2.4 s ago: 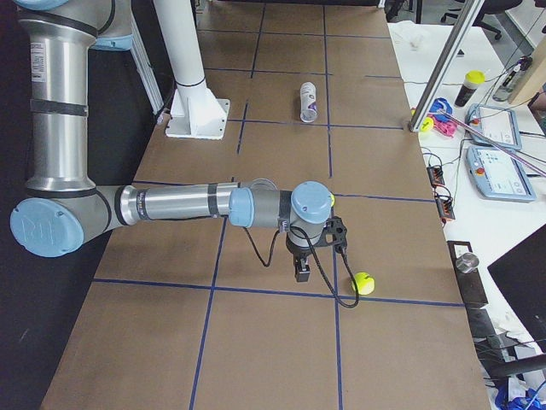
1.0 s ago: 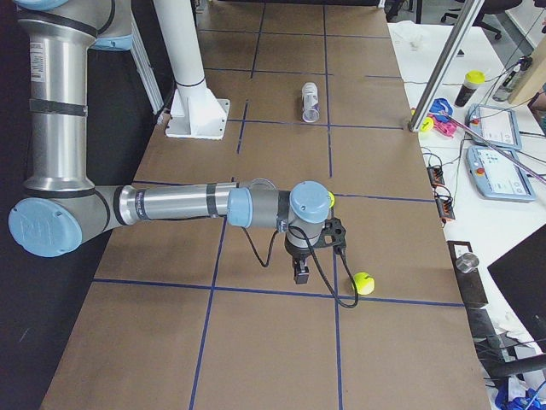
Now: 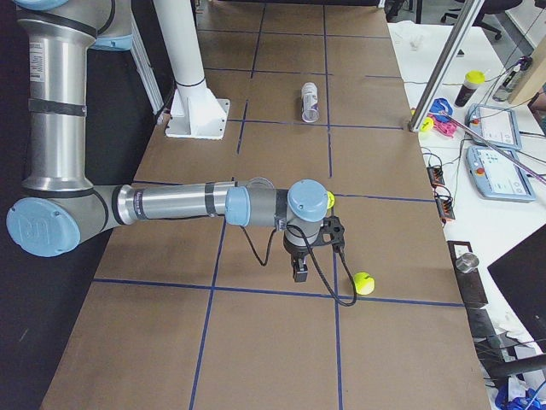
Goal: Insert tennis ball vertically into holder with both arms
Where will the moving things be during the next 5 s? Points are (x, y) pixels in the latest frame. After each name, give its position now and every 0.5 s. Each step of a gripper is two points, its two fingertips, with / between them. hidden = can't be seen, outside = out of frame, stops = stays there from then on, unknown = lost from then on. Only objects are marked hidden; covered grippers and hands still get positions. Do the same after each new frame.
robot's left gripper: outside (314, 5)/(305, 11) (323, 21)/(311, 25) (325, 43)/(310, 45) (318, 70)/(301, 73) (320, 89)/(302, 92) (322, 98)/(303, 101) (317, 105)/(299, 108) (317, 107)/(299, 110) (320, 110)/(302, 113) (320, 112)/(303, 115)

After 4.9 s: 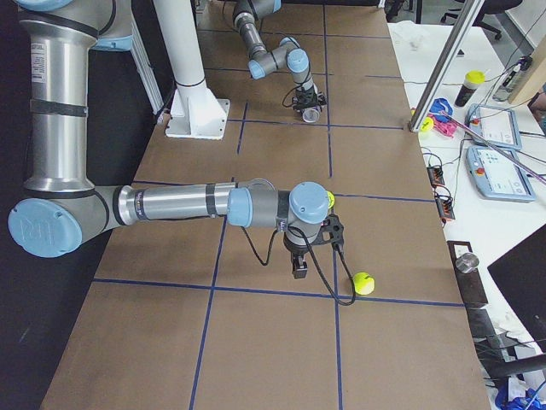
robot's left gripper: (320, 112)/(303, 115) (319, 113)/(305, 115) (323, 109)/(309, 113) (327, 101)/(313, 108) (328, 89)/(314, 96) (323, 86)/(311, 93) (320, 85)/(308, 92) (317, 86)/(304, 94) (316, 88)/(303, 95) stops
robot's right gripper: (292, 241)/(296, 271) (292, 241)/(296, 270) (291, 241)/(296, 270) (292, 238)/(297, 267) (294, 230)/(300, 258) (298, 226)/(307, 254) (300, 226)/(309, 254) (300, 227)/(308, 255) (300, 227)/(309, 255) (304, 221)/(313, 248) (314, 201)/(319, 226)

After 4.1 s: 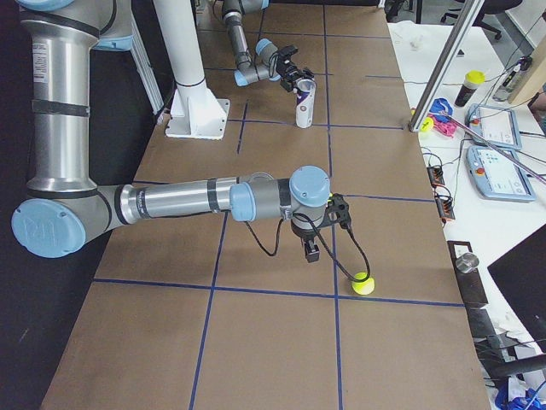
yellow tennis ball: (325, 200) (325, 200) (325, 200) (325, 200) (325, 200) (325, 200) (325, 200) (325, 200) (325, 195) (327, 167) (323, 125)
robot's right gripper: (300, 227)/(309, 255) (306, 218)/(315, 245) (315, 197)/(319, 222) (323, 180)/(325, 201) (324, 178)/(326, 197) (321, 188)/(322, 206) (323, 191)/(325, 209) (325, 193)/(327, 210) (326, 195)/(328, 207) (328, 166)/(330, 179) (322, 114)/(322, 127)

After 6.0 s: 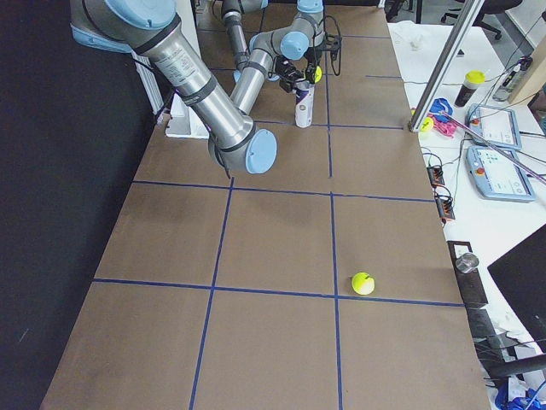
robot's right gripper: (316, 70)/(312, 82) (314, 71)/(310, 83) (311, 73)/(307, 84) (311, 71)/(307, 86) (313, 73)/(307, 90) (330, 114)/(328, 131) (350, 178)/(353, 196) (359, 243)/(367, 264) (357, 268)/(368, 290) (354, 273)/(366, 294) (352, 272)/(366, 292)

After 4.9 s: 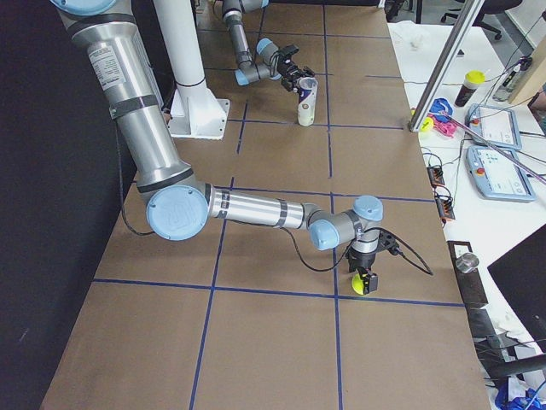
yellow tennis ball: (363, 284) (363, 283) (363, 274) (365, 243) (366, 213) (341, 148) (316, 94) (309, 73) (309, 71) (310, 73) hidden
robot's right gripper: (352, 272)/(365, 292) (356, 271)/(369, 290) (357, 273)/(371, 291) (360, 276)/(369, 290) (370, 232)/(380, 245) (340, 145)/(345, 158) (308, 77)/(306, 91) (308, 65)/(305, 77) (311, 67)/(308, 79) stops

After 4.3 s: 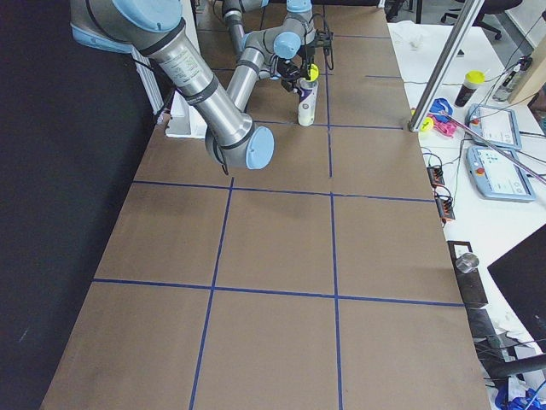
robot's left gripper: (316, 87)/(303, 95) (317, 87)/(303, 95) (318, 84)/(304, 93) (321, 74)/(307, 83) (328, 63)/(315, 70) (345, 48)/(334, 53) (354, 30)/(346, 34) (341, 8)/(336, 11) outside/(330, 2) (320, 0)/(317, 5) outside
robot's right gripper: (311, 68)/(308, 80) (311, 67)/(307, 82) (312, 65)/(308, 82) (324, 66)/(320, 84) (331, 80)/(326, 100) (332, 99)/(328, 119) (335, 123)/(333, 144) (335, 158)/(334, 180) (325, 208)/(328, 233) (315, 239)/(319, 266) (306, 251)/(310, 280)

